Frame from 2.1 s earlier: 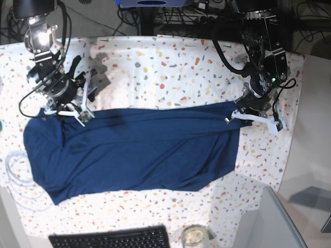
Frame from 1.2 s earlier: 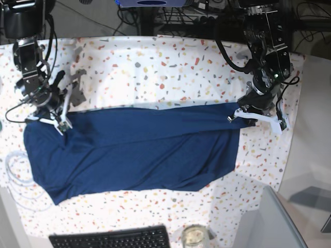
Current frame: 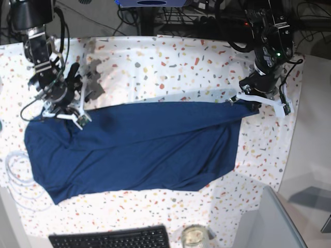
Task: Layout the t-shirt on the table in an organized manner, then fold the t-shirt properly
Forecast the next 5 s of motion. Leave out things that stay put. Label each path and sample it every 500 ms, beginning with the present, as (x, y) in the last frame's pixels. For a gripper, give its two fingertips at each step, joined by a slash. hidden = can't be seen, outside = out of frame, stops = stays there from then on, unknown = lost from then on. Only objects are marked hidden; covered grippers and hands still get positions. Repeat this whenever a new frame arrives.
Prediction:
dark blue t-shirt: (131, 147) (132, 144) (133, 140) (136, 133) (137, 131) (136, 130) (136, 130) (132, 135) stops
robot's left gripper: (249, 108)/(248, 109) (249, 108)/(249, 108) (249, 103)/(248, 104) (247, 83)/(246, 84) (267, 73)/(245, 87) (241, 112)/(239, 114) (218, 123)/(218, 123) (217, 144)/(217, 144) (256, 120)/(256, 120) (247, 76)/(247, 76) (215, 7)/(215, 7)
robot's right gripper: (86, 105)/(73, 115) (80, 115)/(78, 116) (77, 101)/(77, 101) (77, 90)/(77, 90) (75, 89)/(75, 90) (71, 94)/(71, 94) (71, 92)/(71, 93) (71, 89)/(71, 89) (90, 83)/(80, 90) (68, 99)/(67, 99) (51, 20)/(51, 20)

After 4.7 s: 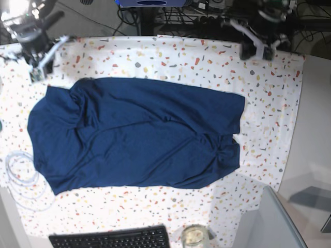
robot's left gripper: (240, 56)/(240, 56) outside (206, 0)/(206, 0) outside outside (206, 1)/(206, 1) (206, 0)/(206, 0) (205, 1)/(205, 1) (205, 1)/(205, 1) (202, 8)/(202, 8) (204, 9)/(204, 9)
robot's right gripper: (47, 73)/(47, 73) outside outside (119, 13)/(118, 13) (116, 28)/(116, 28) (118, 44)/(117, 44) (117, 10)/(117, 10) (117, 27)/(117, 27) stops

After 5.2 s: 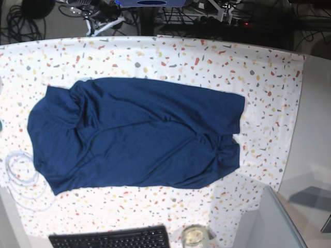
robot's left gripper: (206, 9)/(205, 9) (204, 8)/(204, 8) (204, 8)/(204, 8) (208, 7)/(208, 7) (245, 20)/(245, 20) (240, 73)/(240, 73) (238, 124)/(225, 124) (218, 102)/(217, 102) (231, 103)/(231, 103) (244, 116)/(244, 116) (238, 122)/(238, 122)
robot's right gripper: (117, 28)/(117, 28) (117, 29)/(116, 29) (112, 12)/(111, 12) outside outside (17, 69)/(17, 69) (31, 109)/(13, 105) (51, 99)/(33, 98) (51, 95)/(46, 95) (46, 86)/(46, 86) (47, 136)/(47, 136)

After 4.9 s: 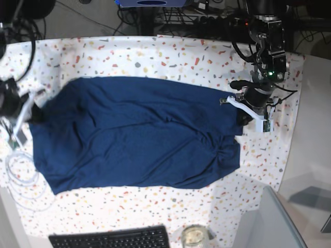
dark blue t-shirt: (135, 135) (137, 136) (137, 136) (137, 136) (136, 134) (136, 131) (137, 130) stops
robot's left gripper: (239, 123)/(239, 124) (243, 110)/(243, 110) (244, 109)/(243, 109) (237, 122)/(237, 122) (236, 123)/(236, 123) (237, 107)/(237, 107) (208, 157)/(208, 157) (187, 157)/(187, 156) (192, 149)/(191, 149) (196, 144)/(196, 144) (205, 137)/(204, 137)
robot's right gripper: (42, 123)/(42, 123) (91, 153)/(84, 155) (65, 131)/(46, 126) (56, 128)/(55, 128) (49, 108)/(49, 108) (46, 103)/(45, 103) (57, 108)/(49, 106) (48, 94)/(47, 94) (56, 98)/(40, 92) (52, 94)/(52, 94) (32, 77)/(31, 77)

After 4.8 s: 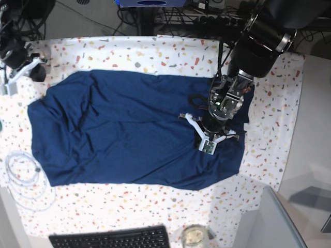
dark blue t-shirt: (138, 129) (139, 128) (139, 128) (138, 127) (138, 125) (138, 124) (142, 124) (147, 124) (147, 124) (143, 122) (137, 121)
robot's left gripper: (199, 139)/(199, 139) (207, 133)/(206, 133) (208, 133)/(207, 132) (207, 133)/(207, 133) (206, 133)/(206, 133) (223, 131)/(223, 131) (221, 105)/(221, 105) (228, 95)/(228, 95) stops
robot's right gripper: (40, 82)/(40, 82) (53, 95)/(38, 94) (50, 96)/(45, 95) (42, 87)/(41, 87) (9, 76)/(9, 76) (46, 85)/(46, 85) (85, 126)/(85, 126) (84, 139)/(68, 143) (66, 120)/(52, 116) (47, 105)/(46, 105) (14, 80)/(13, 79)

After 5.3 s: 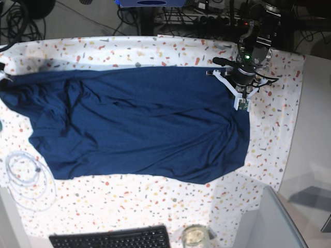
dark blue t-shirt: (136, 121) (145, 122) (145, 122) (145, 122) (138, 117) (139, 111) stops
robot's right gripper: (2, 88)/(1, 87) (97, 125)/(96, 125) (51, 130)/(35, 123) (52, 132)/(43, 128) (16, 90)/(16, 89) (30, 97)/(29, 97) (33, 89)/(17, 83) (28, 82)/(13, 76) (15, 71)/(11, 69) (14, 88)/(1, 80) (20, 80)/(14, 77)

